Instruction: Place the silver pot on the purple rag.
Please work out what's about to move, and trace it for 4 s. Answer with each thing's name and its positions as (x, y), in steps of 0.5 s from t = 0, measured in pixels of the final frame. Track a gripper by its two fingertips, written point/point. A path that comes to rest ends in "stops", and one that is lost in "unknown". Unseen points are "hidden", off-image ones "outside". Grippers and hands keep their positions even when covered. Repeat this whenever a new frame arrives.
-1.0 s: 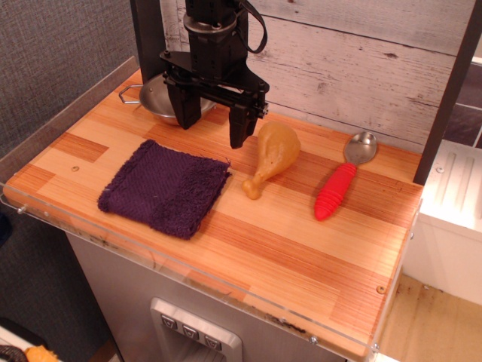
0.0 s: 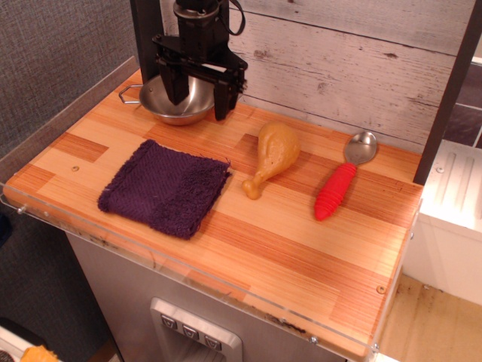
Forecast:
silver pot: (178, 97) (176, 99) (175, 102) (168, 106) (151, 115) (120, 112) (127, 154) (124, 170) (133, 169)
purple rag: (165, 189) (165, 189) (165, 189) (165, 189) (165, 189) (163, 189) (154, 187) (142, 186) (139, 186)
black robot gripper: (178, 103)/(221, 118) (185, 111)/(219, 126) (192, 120)/(217, 133) (192, 117)/(208, 129) (175, 112)/(188, 122) (150, 116)/(163, 125) (159, 158)/(173, 168) (156, 175)/(172, 188) (157, 164)/(193, 176)

